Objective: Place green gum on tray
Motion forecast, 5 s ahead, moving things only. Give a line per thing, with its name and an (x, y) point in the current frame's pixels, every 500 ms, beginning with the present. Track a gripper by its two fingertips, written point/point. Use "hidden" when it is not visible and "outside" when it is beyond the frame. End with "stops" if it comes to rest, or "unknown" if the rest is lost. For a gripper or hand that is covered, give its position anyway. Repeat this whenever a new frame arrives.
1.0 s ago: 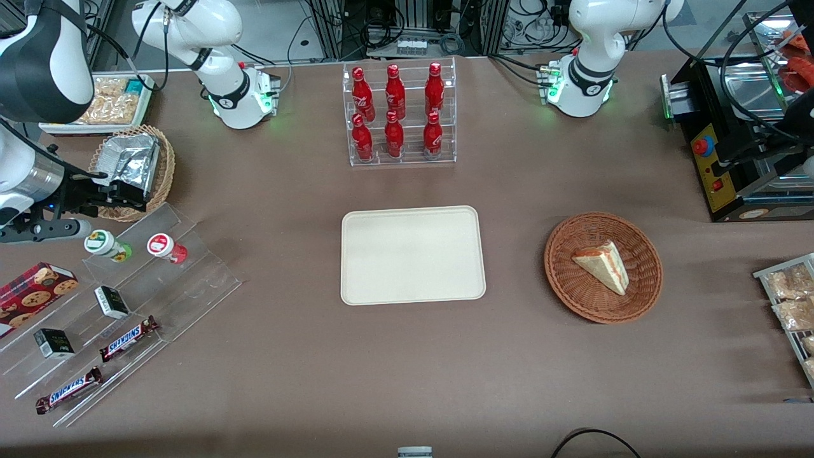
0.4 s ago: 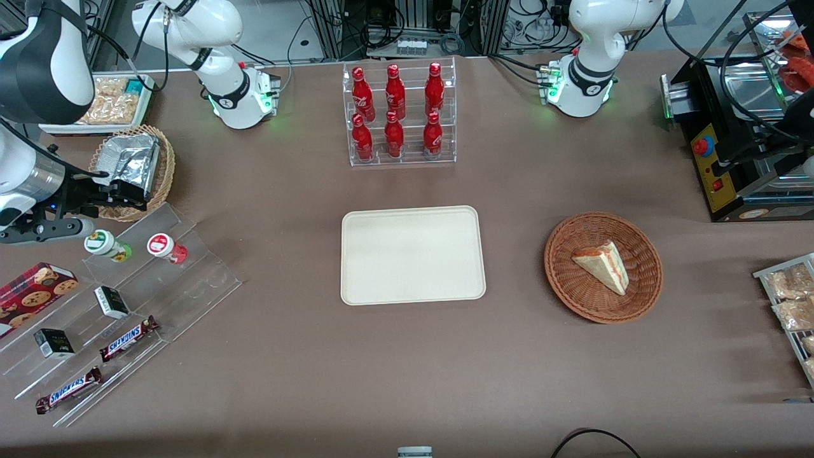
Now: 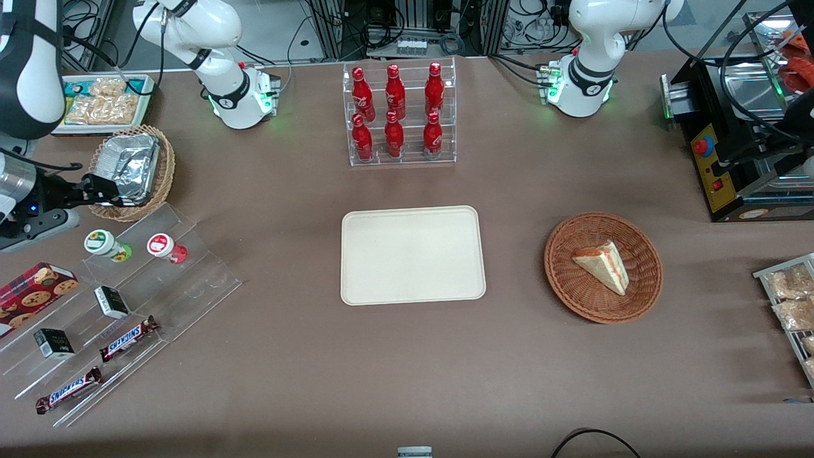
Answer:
green gum bottle with white lid: (107, 246) (107, 246) (107, 246) (107, 246) (107, 246) (107, 246) (109, 245) (132, 241) (206, 245) (276, 254) (340, 257)
gripper: (79, 222)/(120, 204) (72, 232)/(110, 209) (66, 238)/(103, 215) (73, 245)/(109, 222) (81, 252)/(115, 229) (92, 250)/(113, 236) (87, 246)/(109, 231) (113, 243)/(137, 229) (192, 244)/(215, 234) (261, 250)/(284, 244) (326, 252)/(349, 250)

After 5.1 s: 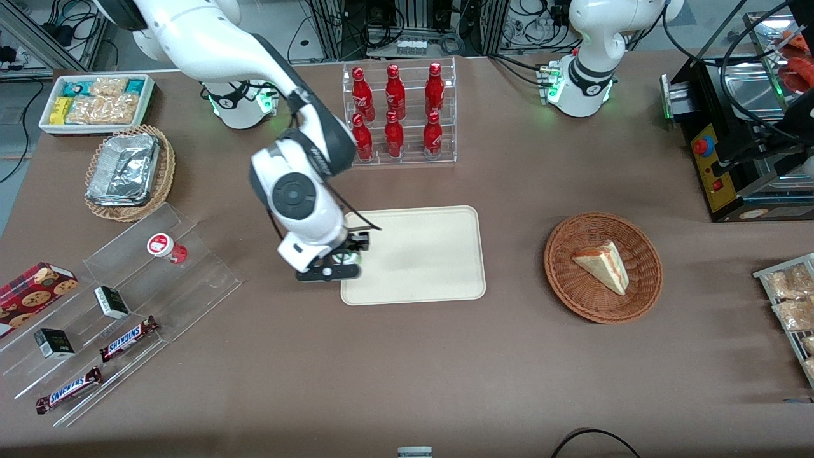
green gum bottle with white lid: (350, 257) hidden hidden hidden hidden hidden (403, 248) stops
gripper: (334, 253)/(357, 251) (378, 251)/(399, 251) (393, 245)/(414, 244) (393, 245)/(414, 245) (388, 246)/(421, 245) (378, 249)/(412, 245) (349, 242)/(387, 236) (294, 252)/(333, 243) (198, 255)/(239, 249) (137, 238)/(177, 236) (103, 210)/(145, 211)

